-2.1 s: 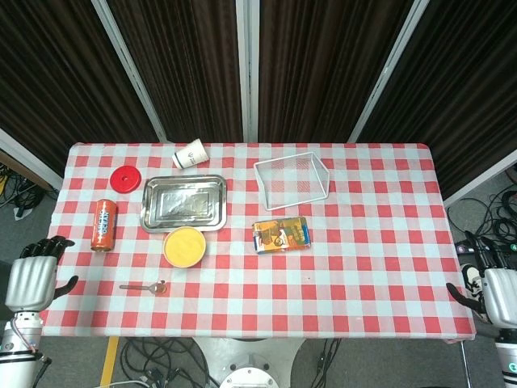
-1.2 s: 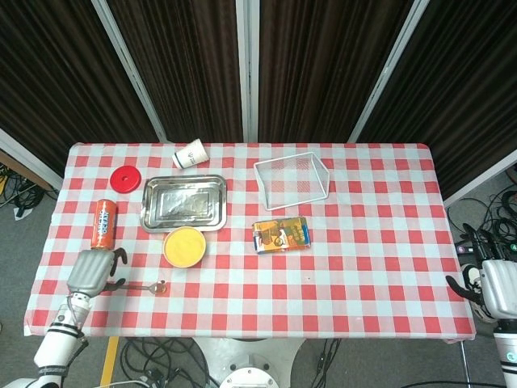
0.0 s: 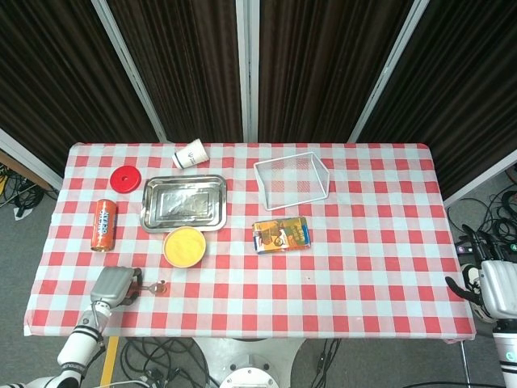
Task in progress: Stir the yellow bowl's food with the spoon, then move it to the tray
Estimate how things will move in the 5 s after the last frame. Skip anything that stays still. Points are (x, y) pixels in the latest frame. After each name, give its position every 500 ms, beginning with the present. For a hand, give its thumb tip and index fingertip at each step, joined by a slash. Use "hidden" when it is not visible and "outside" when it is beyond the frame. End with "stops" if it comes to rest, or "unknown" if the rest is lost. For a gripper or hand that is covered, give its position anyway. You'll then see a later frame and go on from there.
metal spoon: (145, 288) (144, 285) (154, 259) (168, 241) (170, 242) (169, 242) (169, 242) (167, 242) (164, 234) (171, 234) (176, 242)
left robot hand: (137, 293)/(140, 285) (136, 287)/(137, 280) (145, 259)/(148, 253) (159, 241)/(163, 234) (159, 242)/(163, 232) (158, 242)/(162, 234) (159, 243)/(162, 235) (157, 240)/(160, 234) (157, 234)/(162, 226) (167, 234)/(178, 222) (172, 241)/(185, 228)
right robot hand: (446, 277)/(463, 225) (447, 276)/(464, 224) (452, 274)/(471, 221) (458, 273)/(478, 220) stops

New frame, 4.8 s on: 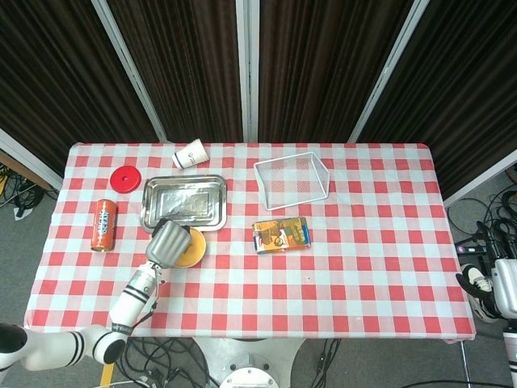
metal spoon: (178, 242) (174, 242) (167, 234) (174, 241) (175, 243) (169, 239) (167, 240) (170, 241) (169, 239) stops
left robot hand: (174, 242)/(188, 230) (168, 240)/(179, 226) (158, 233)/(165, 217) (168, 240)/(179, 228) (167, 241)/(177, 228) (159, 237)/(166, 222) (161, 238)/(172, 224) (168, 239)/(181, 226) (167, 236)/(178, 224) (170, 233)/(181, 221) (170, 232)/(182, 219)

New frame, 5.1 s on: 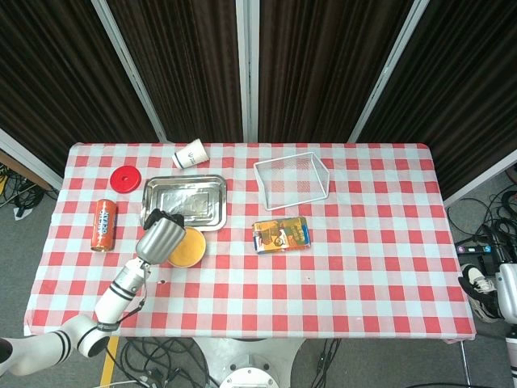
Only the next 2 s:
metal spoon: (171, 235) (172, 227) (175, 211) (181, 206) (180, 204)
left robot hand: (170, 232)/(183, 219) (167, 224)/(178, 210) (163, 208)/(170, 192) (168, 205)/(171, 181) (140, 209)/(139, 167)
right robot hand: (459, 278)/(484, 225) (458, 278)/(482, 224) (457, 276)/(481, 223) (460, 279)/(485, 226) (443, 280)/(455, 229)

